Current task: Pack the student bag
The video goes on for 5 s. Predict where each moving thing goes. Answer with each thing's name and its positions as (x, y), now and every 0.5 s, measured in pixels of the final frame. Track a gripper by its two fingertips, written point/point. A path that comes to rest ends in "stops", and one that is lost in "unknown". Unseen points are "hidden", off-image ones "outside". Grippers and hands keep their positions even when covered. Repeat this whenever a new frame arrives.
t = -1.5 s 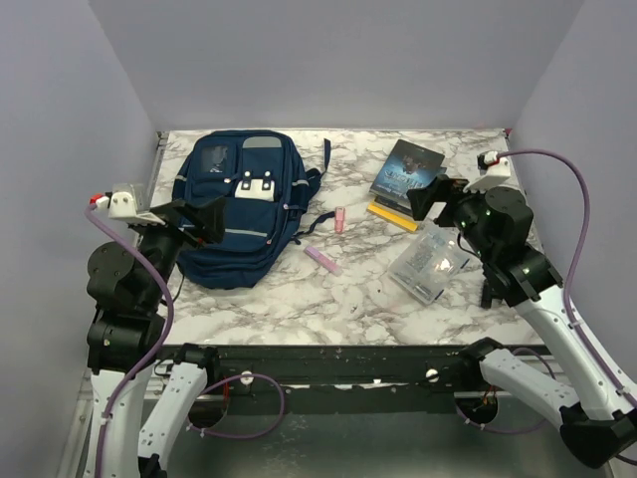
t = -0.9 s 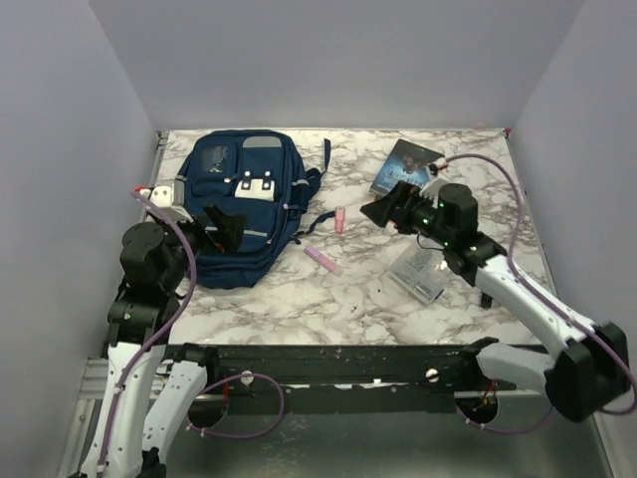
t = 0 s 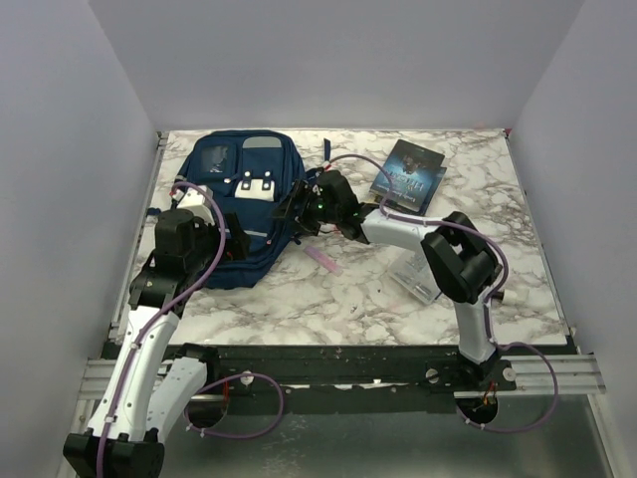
navy blue backpack: (242, 207) (241, 210) (240, 212) (241, 216) (242, 215) (244, 212) (248, 209) (251, 205) (260, 206) (246, 209) (253, 213)
robot's left gripper: (215, 240)/(249, 237) (219, 241)/(252, 239) (229, 241)/(260, 242) (241, 242)/(268, 244) (265, 257)/(278, 252) (265, 251)/(270, 249) (266, 248)/(275, 245) (264, 243)/(264, 243) (241, 250)/(241, 250) (260, 259)/(260, 259) (276, 260)/(276, 260)
robot's right gripper: (269, 217)/(287, 228) (260, 218)/(282, 229) (266, 227)/(269, 229) (268, 227)/(269, 227) (268, 222)/(268, 222) (271, 220)/(272, 221) (272, 220)/(272, 221) (273, 220)/(273, 221) (282, 220)/(283, 220) (278, 219)/(285, 222) (294, 222)/(307, 229)

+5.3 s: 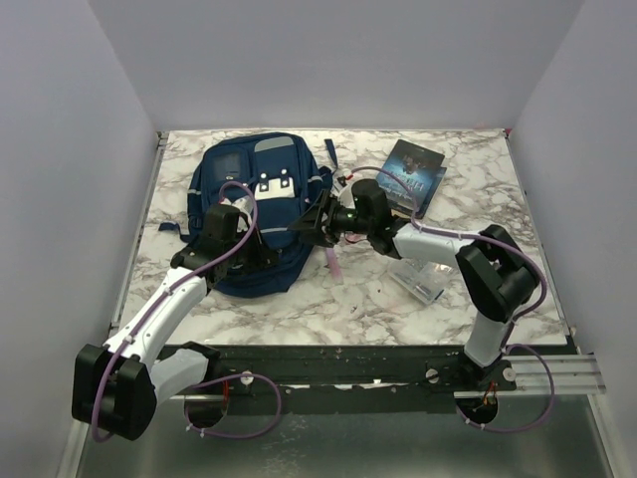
robot's left gripper: (279, 259)/(279, 259) (281, 258)/(281, 258) (285, 257)/(285, 257) (284, 259)/(284, 259) (279, 253)/(287, 250) (277, 253)/(277, 253) (277, 255)/(277, 255) (226, 256)/(226, 256) (211, 262)/(211, 262) (192, 248)/(213, 235) (246, 229)/(272, 241)
robot's right gripper: (290, 227)/(299, 238) (288, 228)/(296, 240) (291, 234)/(298, 245) (287, 239)/(288, 241) (285, 239)/(285, 239) (282, 239)/(282, 239) (270, 232)/(273, 237) (268, 227)/(268, 227) (275, 224)/(276, 225) (280, 219)/(281, 220) (279, 214)/(280, 215)

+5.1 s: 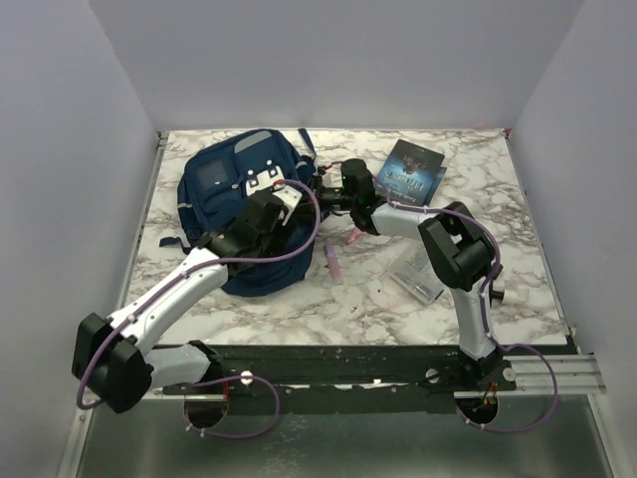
long pink highlighter: (333, 263) (333, 263) (333, 263) (333, 263) hidden hidden (320, 252) (323, 241) (300, 225) (280, 224) hidden
robot's left gripper: (250, 227)/(273, 241) (257, 221)/(257, 221) (257, 219)/(257, 219) (262, 222)/(262, 222) (266, 226)/(266, 226) (266, 224)/(266, 224) (271, 223)/(271, 223) stops
robot's right gripper: (279, 212)/(279, 213) (280, 204)/(283, 211) (323, 212)/(341, 216) (328, 259)/(351, 255) (340, 266)/(352, 264) (350, 269)/(352, 269) (322, 259)/(325, 260) (324, 245)/(326, 246) (302, 228)/(305, 229) (274, 223)/(281, 227) (278, 224)/(292, 227)

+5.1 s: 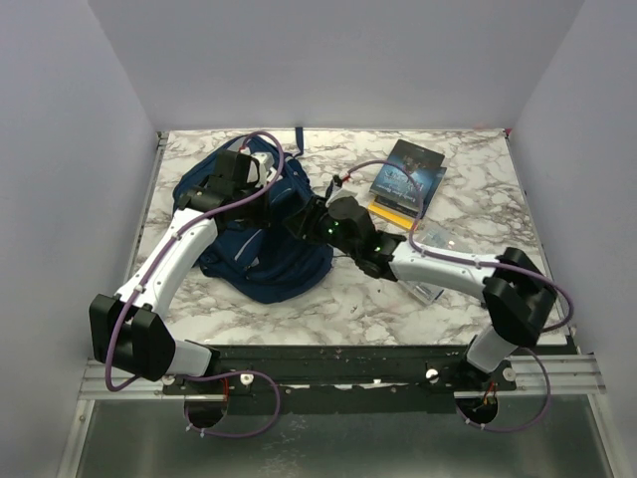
small pink eraser: hidden (356, 233) (356, 233) (356, 233) (365, 246) (313, 232) hidden hidden hidden hidden hidden
robot's left gripper: (272, 222)/(272, 222) (272, 222)/(272, 222) (273, 222)/(273, 222) (273, 222)/(273, 222) (273, 222)/(273, 222) (273, 222)/(273, 222) (272, 222)/(272, 222) (273, 222)/(273, 222) (273, 223)/(273, 223) (279, 224)/(279, 224) (288, 203)/(288, 203)
robot's right gripper: (286, 220)/(298, 222) (357, 218)/(371, 223) (351, 227)/(367, 234) (356, 227)/(362, 230) (370, 241)/(375, 243) (313, 222)/(317, 223) (284, 222)/(288, 224) (274, 214)/(288, 220) (288, 231)/(308, 237) (280, 258)/(300, 258) (267, 263)/(280, 260)

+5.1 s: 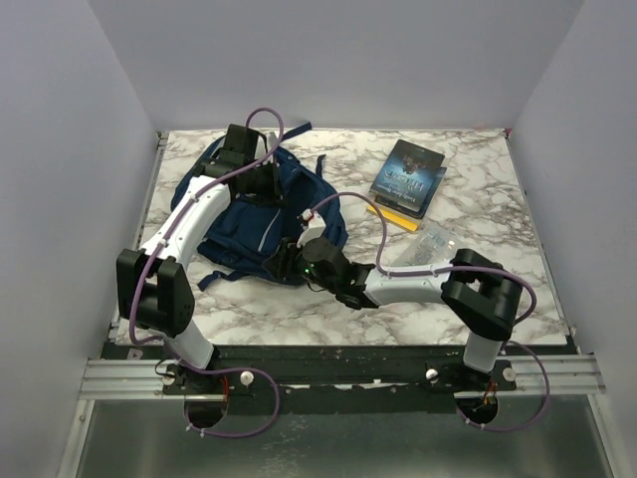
robot's left gripper: (287, 203)/(287, 203) (286, 203)/(286, 203) (285, 203)/(285, 203) (284, 200)/(284, 200) (279, 203)/(291, 200) (240, 256)/(253, 242) (257, 259)/(260, 250) (254, 253)/(254, 251) (252, 251)/(252, 250) (252, 255)/(252, 254) (249, 256)/(250, 255)
robot's right gripper: (264, 262)/(276, 260) (266, 261)/(277, 259) (262, 258)/(273, 256) (267, 253)/(272, 252) (271, 256)/(271, 256) (268, 268)/(268, 268) (263, 272)/(263, 272) (277, 271)/(277, 271) (259, 265)/(270, 262) (250, 276)/(267, 271) (257, 267)/(268, 264)

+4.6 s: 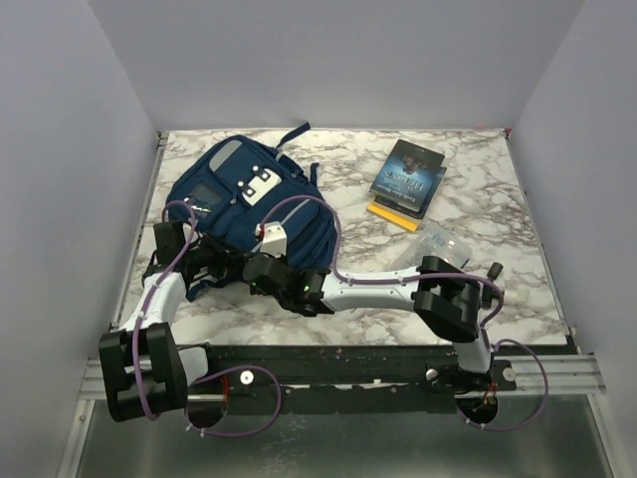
navy blue backpack: (252, 210) (251, 211) (252, 215) (258, 220) (262, 222) (262, 225) (263, 225) (264, 223) (266, 226) (270, 230) (269, 231)
robot's left gripper: (252, 255)/(252, 254) (249, 256)/(250, 255) (247, 257)/(248, 255) (240, 258)/(241, 257) (233, 268)/(251, 248) (271, 282)/(276, 258) (280, 278)/(282, 268) (258, 266)/(258, 266) (266, 268)/(266, 268) stops
robot's right gripper: (250, 274)/(267, 269) (258, 266)/(269, 263) (274, 267)/(274, 267) (304, 257)/(304, 257) (300, 266)/(300, 266) (297, 269)/(297, 269) (293, 274)/(293, 274) (328, 273)/(328, 273) (277, 276)/(288, 271) (275, 279)/(289, 275) (290, 276)/(290, 276)

